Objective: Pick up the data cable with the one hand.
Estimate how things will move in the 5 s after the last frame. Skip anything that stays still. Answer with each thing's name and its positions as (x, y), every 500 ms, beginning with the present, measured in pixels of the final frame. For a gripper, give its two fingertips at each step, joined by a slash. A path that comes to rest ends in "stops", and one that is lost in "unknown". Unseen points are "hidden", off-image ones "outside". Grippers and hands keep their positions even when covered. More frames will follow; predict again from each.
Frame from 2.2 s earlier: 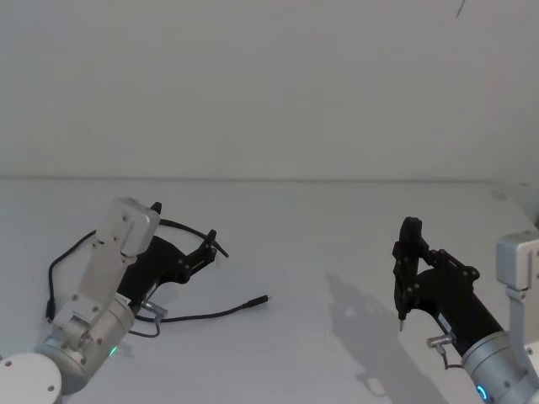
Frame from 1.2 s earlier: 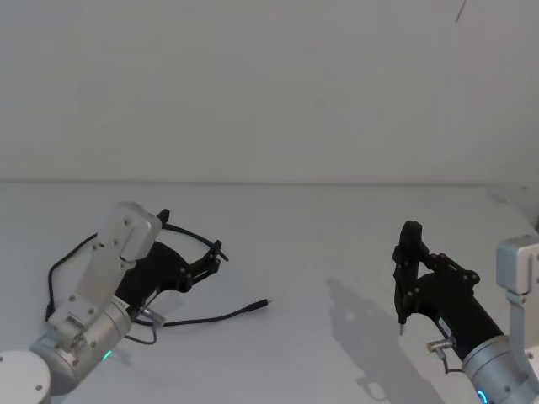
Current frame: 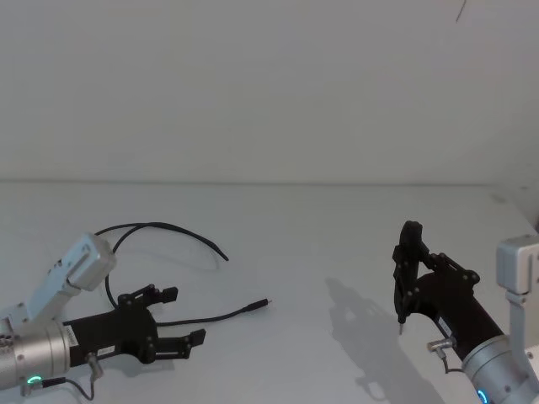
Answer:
robot's left gripper: (180, 290)/(206, 332) (186, 290)/(209, 333) (206, 290)/(228, 333) (220, 289)/(241, 331) (231, 275)/(254, 315) (245, 272)/(267, 311) (250, 248)/(271, 289) (250, 254)/(269, 296) (247, 272)/(264, 313) (250, 277)/(265, 318) (254, 283)/(268, 319)

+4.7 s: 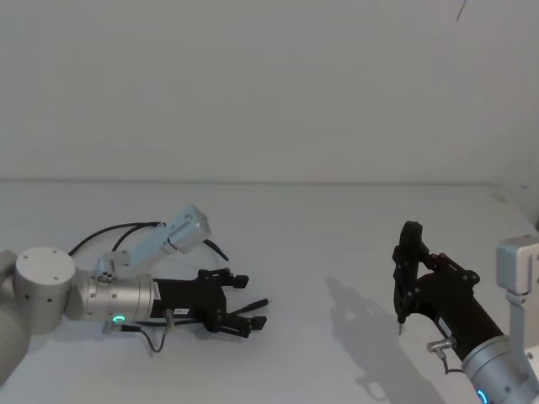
black data cable: (153, 273) (153, 273) (153, 273) (153, 268) (153, 264) stops
black test pen: (407, 271) (407, 271) (407, 271) (407, 271) (407, 271) (407, 271) (400, 254) (371, 214) (340, 195) (319, 186) (307, 184)
robot's left gripper: (251, 279)/(267, 320) (255, 286)/(268, 315) (259, 294)/(263, 304) (260, 285)/(262, 289) (257, 259)/(259, 263) stops
robot's right gripper: (400, 246)/(416, 242) (400, 246)/(416, 242) (400, 246)/(416, 242) (400, 246)/(416, 242) (400, 246)/(416, 242) (400, 246)/(416, 242) (396, 227)/(412, 224) (369, 184)/(384, 183) (338, 163)/(352, 162) (315, 158)/(329, 157) (304, 155)/(318, 155)

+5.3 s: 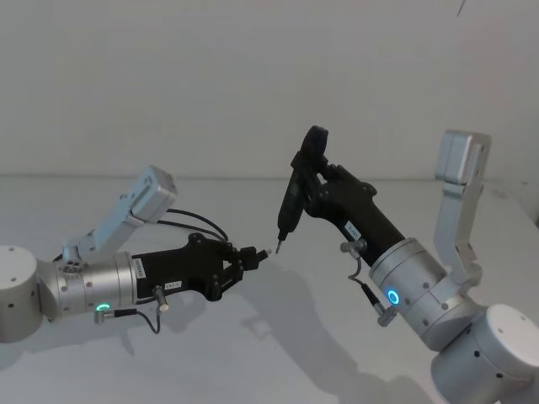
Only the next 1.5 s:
black test pen: (301, 183) (292, 190) (294, 189) (296, 188)
robot's right gripper: (299, 157)/(313, 156) (290, 163)/(304, 162) (290, 162)/(304, 161) (293, 157)/(307, 157)

